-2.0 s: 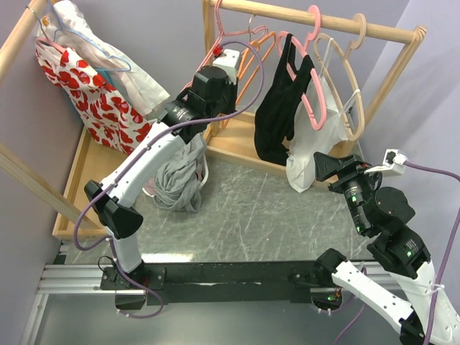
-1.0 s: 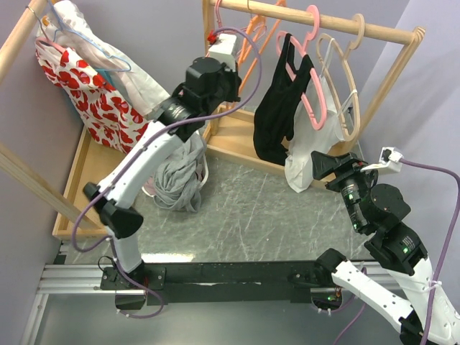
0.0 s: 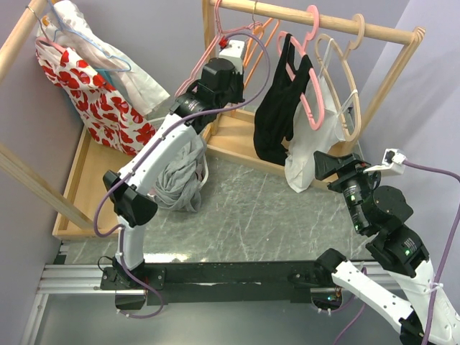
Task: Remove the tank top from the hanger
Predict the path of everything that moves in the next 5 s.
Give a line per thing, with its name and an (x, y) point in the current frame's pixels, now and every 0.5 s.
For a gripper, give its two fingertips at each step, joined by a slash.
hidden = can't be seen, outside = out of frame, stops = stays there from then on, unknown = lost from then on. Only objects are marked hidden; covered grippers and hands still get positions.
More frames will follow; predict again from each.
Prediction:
thick pink hanger: (303, 69) (303, 69) (303, 69) (302, 69) (303, 69) (302, 69) (299, 67) (296, 62) (308, 81) (299, 139) (294, 161)
black tank top: (279, 111) (279, 111) (279, 111) (279, 111) (279, 111) (279, 111) (277, 110) (276, 104) (286, 108) (281, 155) (278, 167)
robot's left gripper: (241, 87)/(243, 87) (216, 96)/(241, 100) (216, 114)/(241, 123) (235, 131)/(257, 145) (237, 134)/(259, 148) (244, 140)/(267, 156) (244, 141)/(267, 157) (242, 140)/(266, 155) (238, 138)/(263, 152) (234, 125)/(260, 137) (246, 130)/(272, 141)
robot's right gripper: (316, 151)/(334, 158) (313, 151)/(331, 156) (304, 125)/(327, 127) (296, 106)/(323, 107) (312, 91)/(341, 93) (305, 93)/(331, 94) (303, 98)/(305, 98) (307, 92)/(307, 92) (327, 121)/(328, 121) (318, 169)/(319, 169) (318, 190)/(318, 189)

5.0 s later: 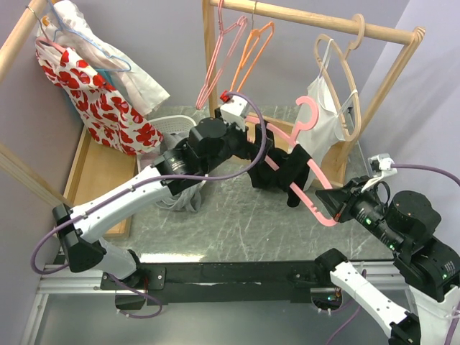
thick pink hanger: (294, 161) (294, 161) (295, 161) (295, 161) (294, 161) (294, 160) (292, 167) (292, 169) (302, 152) (295, 145) (295, 144)
black tank top: (278, 167) (278, 167) (279, 167) (279, 167) (278, 166) (277, 166) (271, 164) (262, 160) (277, 170) stops
robot's left gripper: (246, 130)/(272, 141) (251, 141)/(274, 152) (253, 142)/(264, 147) (248, 139)/(269, 148) (253, 137)/(261, 140) (258, 139)/(258, 139) (233, 120)/(233, 120) (229, 122)/(229, 122) (244, 156)/(257, 160) (248, 141)/(272, 149) (253, 139)/(278, 142)
robot's right gripper: (318, 190)/(318, 189) (317, 191)/(318, 191) (318, 190)/(319, 190) (318, 190)/(319, 190) (317, 191)/(318, 190) (318, 190)/(318, 190) (317, 196)/(317, 196) (319, 199)/(319, 198) (325, 187)/(325, 186) (316, 179)/(317, 179) (315, 179)/(315, 179)

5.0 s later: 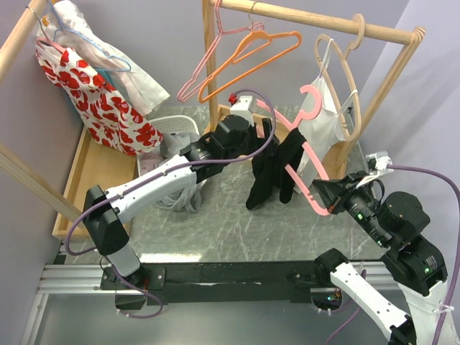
thick pink hanger: (295, 144) (292, 141) (264, 155) (253, 164) (255, 162) (254, 166) (258, 169) (262, 166) (268, 162) (277, 161) (280, 151)
black tank top: (275, 170) (275, 170) (271, 182) (265, 187) stops
robot's left gripper: (253, 139)/(278, 141) (274, 132)/(279, 131) (269, 137)/(273, 137) (262, 144)/(264, 144) (273, 145)/(275, 146) (275, 154)/(277, 154) (279, 157)/(281, 158) (282, 156)/(285, 157) (255, 151)/(276, 158) (230, 151)/(252, 157) (231, 173)/(246, 184)
robot's right gripper: (315, 179)/(315, 179) (311, 184)/(312, 183) (302, 187)/(311, 183) (299, 180)/(309, 176) (268, 185)/(276, 180) (253, 179)/(261, 174) (248, 175)/(255, 171) (250, 171)/(252, 171) (257, 168)/(259, 168) (260, 167)/(262, 167) (261, 156)/(263, 156)

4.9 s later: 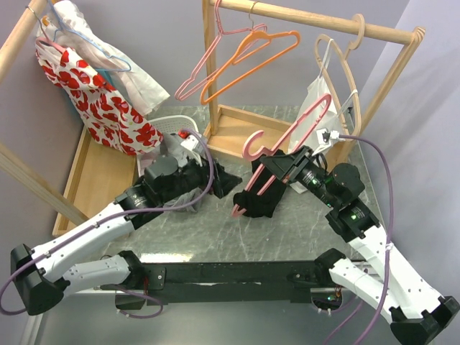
thick pink hanger: (280, 152) (281, 149) (282, 146) (284, 141) (284, 138) (281, 139) (275, 137) (270, 138) (254, 126) (256, 113) (265, 93)
black tank top: (262, 186) (263, 186) (263, 186) (260, 198) (258, 202) stops
robot's left gripper: (224, 168)/(241, 179) (249, 189)/(261, 201) (245, 194)/(250, 197) (219, 205)/(231, 211) (230, 185)/(248, 195) (226, 185)/(243, 195) (237, 194)/(255, 204) (237, 198)/(242, 200) (240, 200)/(241, 200) (238, 181)/(239, 182) (238, 160)/(239, 160)
robot's right gripper: (262, 157)/(264, 157) (261, 155)/(263, 155) (264, 151)/(266, 151) (265, 147)/(268, 148) (267, 147)/(269, 147) (267, 145)/(269, 146) (260, 142)/(261, 143) (258, 142)/(259, 143) (255, 143)/(257, 145) (261, 146)/(270, 150) (287, 143)/(300, 146)

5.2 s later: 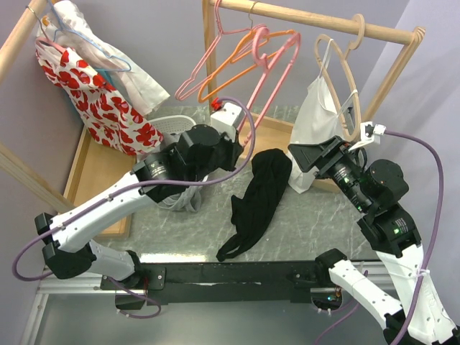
thick pink hanger: (267, 83) (282, 84) (282, 67) (282, 60) (280, 56) (277, 58) stops
robot's left gripper: (241, 148)/(242, 148) (249, 143)/(250, 144) (253, 123)/(254, 123) (253, 114)/(254, 115) (256, 111)/(257, 112) (242, 116)/(261, 124) (220, 112)/(244, 122) (261, 145)/(279, 163) (264, 147)/(282, 165) stops
robot's right gripper: (290, 144)/(304, 147) (293, 145)/(308, 148) (296, 145)/(312, 149) (300, 145)/(317, 149) (302, 145)/(319, 149) (312, 144)/(330, 147) (354, 129)/(375, 138) (344, 111)/(370, 122) (344, 100)/(371, 111) (343, 102)/(352, 104) (341, 102)/(342, 103)

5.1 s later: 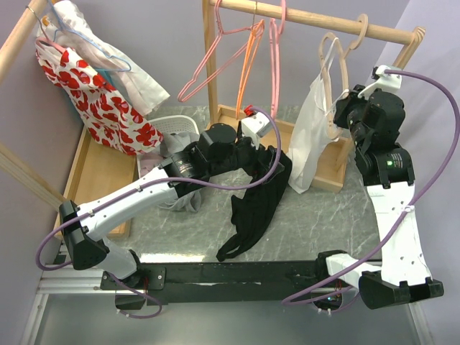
beige hanger: (338, 78) (336, 78) (331, 95) (320, 127) (310, 149) (300, 170) (294, 182) (287, 184) (284, 178) (289, 166) (291, 160)
white tank top: (312, 130) (311, 129) (309, 136) (302, 151) (294, 164) (286, 176) (280, 182) (276, 179) (275, 179) (277, 181) (277, 183)
robot's left gripper: (265, 150)/(283, 168) (264, 148)/(282, 166) (260, 145)/(280, 162) (254, 141)/(278, 156) (248, 139)/(272, 153) (247, 149)/(265, 158) (250, 156)/(250, 156) (222, 140)/(222, 140) (219, 153)/(220, 153) (223, 158)/(238, 162) (247, 166)/(267, 170)
robot's right gripper: (341, 102)/(342, 103) (344, 100)/(345, 100) (346, 117)/(347, 118) (329, 163)/(330, 163) (318, 194)/(319, 194) (316, 203)/(317, 202) (313, 203)/(314, 203) (308, 205)/(309, 205) (310, 201)/(311, 201) (311, 186)/(311, 186) (311, 183)/(312, 182)

